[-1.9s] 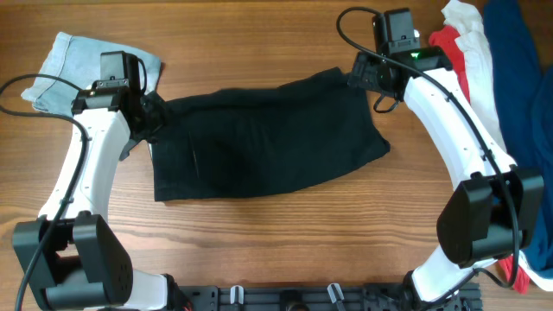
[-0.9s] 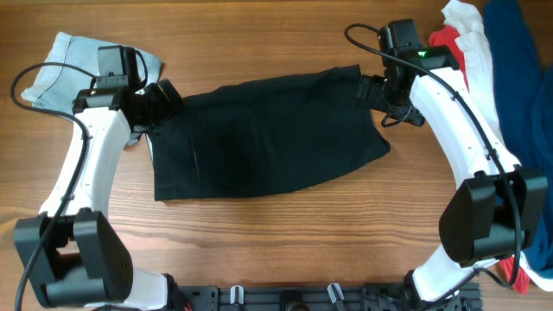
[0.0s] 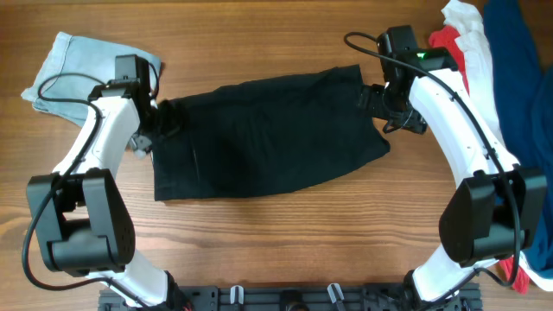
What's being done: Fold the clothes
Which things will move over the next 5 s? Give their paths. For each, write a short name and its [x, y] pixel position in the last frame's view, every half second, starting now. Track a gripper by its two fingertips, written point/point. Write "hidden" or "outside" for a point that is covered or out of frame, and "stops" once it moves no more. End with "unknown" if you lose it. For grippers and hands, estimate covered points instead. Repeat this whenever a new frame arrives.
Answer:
black shorts: [270, 136] [270, 136] [270, 136] [273, 133] [275, 132] [276, 132] [277, 133] [274, 134] [251, 137] [239, 134] [234, 127]
robot's left gripper: [156, 146]/[189, 125] [148, 158]/[184, 138] [157, 161]/[189, 142] [166, 153]/[193, 136] [159, 160]/[192, 142] [158, 161]/[191, 144] [184, 153]/[187, 151] [184, 163]/[184, 163] [167, 143]/[167, 143] [168, 122]/[168, 122] [180, 104]/[180, 104]
robot's right gripper: [363, 116]/[405, 126] [363, 123]/[405, 133] [363, 123]/[405, 133] [363, 123]/[405, 132] [363, 123]/[405, 132] [363, 123]/[405, 132] [363, 123]/[405, 132] [358, 122]/[393, 128] [309, 126]/[311, 126] [255, 151]/[255, 151] [224, 164]/[225, 164]

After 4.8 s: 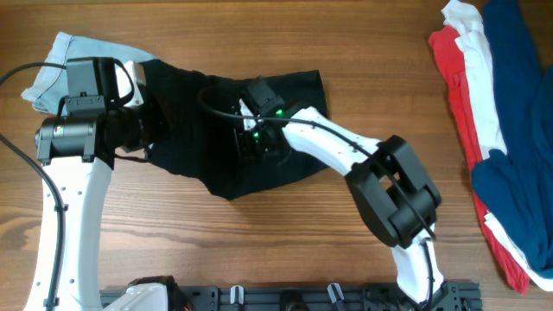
black shorts: [235, 130] [233, 123] [247, 120] [265, 119] [278, 119] [279, 122] [280, 125] [280, 127] [280, 127] [283, 127] [290, 128]
robot's left gripper: [175, 116]/[176, 116] [183, 100]/[183, 100] [189, 95]/[190, 95] [242, 91]/[242, 91] [278, 98]/[278, 98] [272, 99]/[310, 96] [221, 83]/[260, 75] [218, 70]/[252, 61] [223, 60]/[256, 53] [229, 101]/[253, 94] [220, 170]/[247, 159]
robot's right gripper: [234, 157]/[234, 157] [224, 163]/[224, 163] [307, 104]/[307, 105] [333, 132]/[333, 132] [336, 146]/[336, 146] [336, 147]/[336, 147] [363, 122]/[364, 122] [323, 135]/[324, 135] [304, 150]/[304, 150] [311, 156]/[311, 156] [337, 131]/[337, 131]

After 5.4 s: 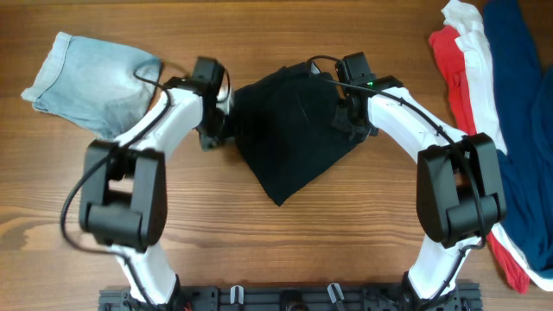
black shorts: [296, 129] [296, 130] [296, 131] [293, 142] [289, 155] [288, 157] [288, 157] [286, 159] [285, 161] [214, 109] [134, 70]
robot's left gripper: [227, 141]/[257, 133] [220, 56]/[253, 53] [237, 84]/[263, 80] [238, 117]/[257, 113] [229, 191]/[248, 184] [221, 142]/[259, 136] [227, 118]/[261, 119] [252, 124]/[281, 129] [272, 137]/[272, 137] [185, 62]/[186, 62] [76, 47]/[77, 46]
robot's right gripper: [350, 126]/[351, 126] [357, 135]/[357, 135] [352, 131]/[353, 131] [351, 136]/[352, 136] [359, 136]/[360, 136] [360, 136]/[361, 136] [360, 139]/[362, 139] stops

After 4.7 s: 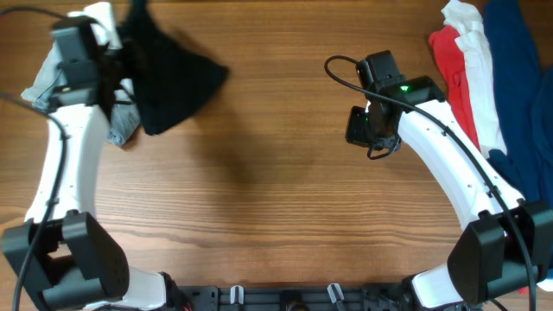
black shorts: [167, 73] [111, 68] [90, 70] [80, 72] [77, 79] stops
robot's left gripper: [131, 44]/[131, 44] [62, 59]/[63, 58] [32, 63]/[33, 63] [24, 66]/[25, 65] [21, 105]/[29, 92] [12, 157]/[21, 116] [97, 94]/[127, 68] [206, 85]/[244, 79] [167, 129]/[211, 121] [152, 128]/[198, 119] [128, 155]/[179, 145]
robot's right gripper: [361, 140]/[362, 140] [362, 141]/[363, 142] [362, 142]/[363, 142] [362, 143]/[364, 144] [362, 143]/[364, 144] [358, 140]/[366, 142] [329, 117]/[367, 125] [321, 98]/[361, 101] [329, 114]/[370, 117] [369, 115]/[418, 121] [390, 174]/[433, 188]

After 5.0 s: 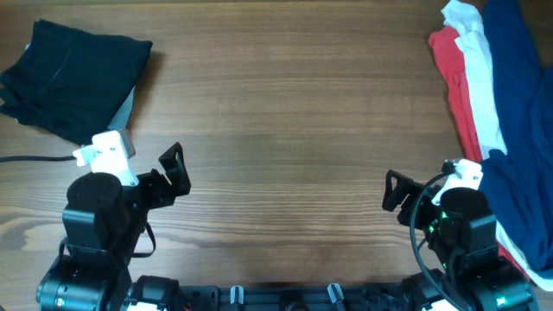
robot's left gripper: [128, 155]/[179, 145] [128, 156]/[179, 146] [128, 156]/[179, 146] [129, 156]/[179, 146] [129, 156]/[179, 146] [129, 156]/[179, 146] [129, 156]/[179, 146] [130, 168]/[180, 158] [136, 192]/[180, 181] [133, 164]/[177, 158] [150, 164]/[195, 166]
robot's right gripper: [390, 174]/[433, 188] [390, 176]/[433, 190] [391, 176]/[434, 190] [394, 162]/[443, 156] [390, 157]/[439, 150] [387, 161]/[433, 156] stops

